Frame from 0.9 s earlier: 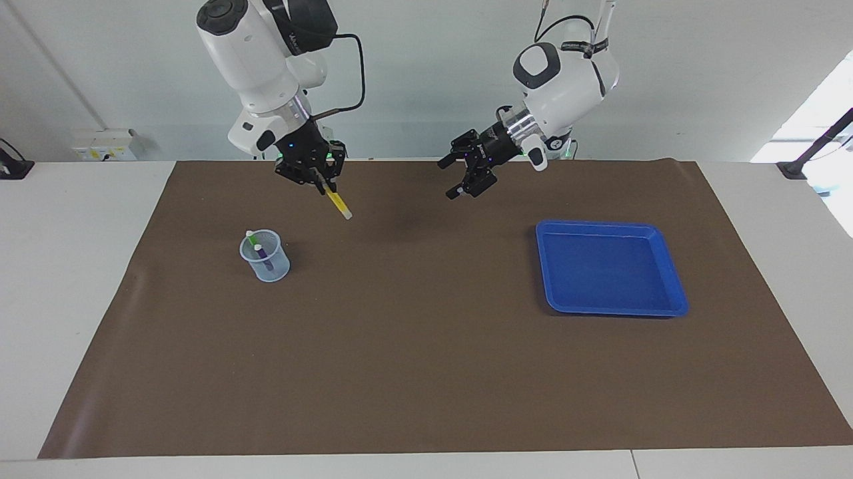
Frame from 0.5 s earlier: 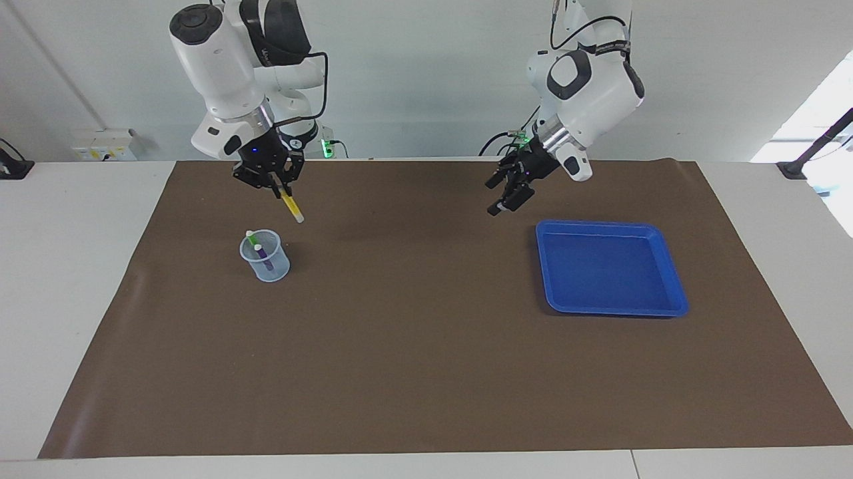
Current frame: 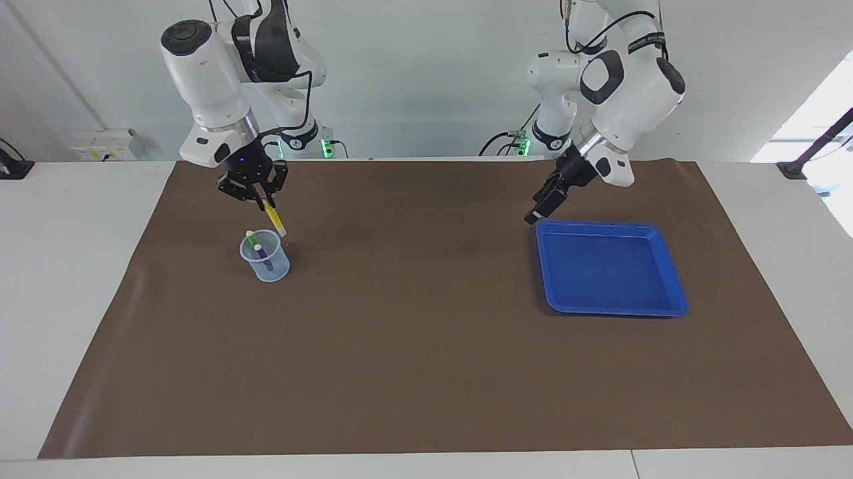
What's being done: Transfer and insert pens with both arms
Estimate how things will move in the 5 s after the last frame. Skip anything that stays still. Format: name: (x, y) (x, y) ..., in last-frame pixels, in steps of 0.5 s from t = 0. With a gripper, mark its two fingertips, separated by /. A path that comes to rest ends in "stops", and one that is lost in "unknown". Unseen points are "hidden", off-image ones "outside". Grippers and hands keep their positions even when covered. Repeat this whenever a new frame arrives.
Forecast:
yellow pen: (272, 214) (264, 221) (260, 231) (262, 242) stops
robot's left gripper: (561, 223)/(577, 207) (612, 197)/(651, 189) (623, 173)/(669, 174) (615, 185)/(659, 184) (617, 194)/(661, 194) stops
robot's right gripper: (261, 212)/(269, 210) (255, 215)/(263, 213) (251, 221)/(259, 219) (255, 238)/(263, 236) (257, 244)/(265, 242) (258, 246)/(265, 244) (259, 248)/(267, 246) (249, 250)/(275, 242) (233, 244)/(274, 233) (209, 218)/(254, 210) (190, 189)/(238, 186)

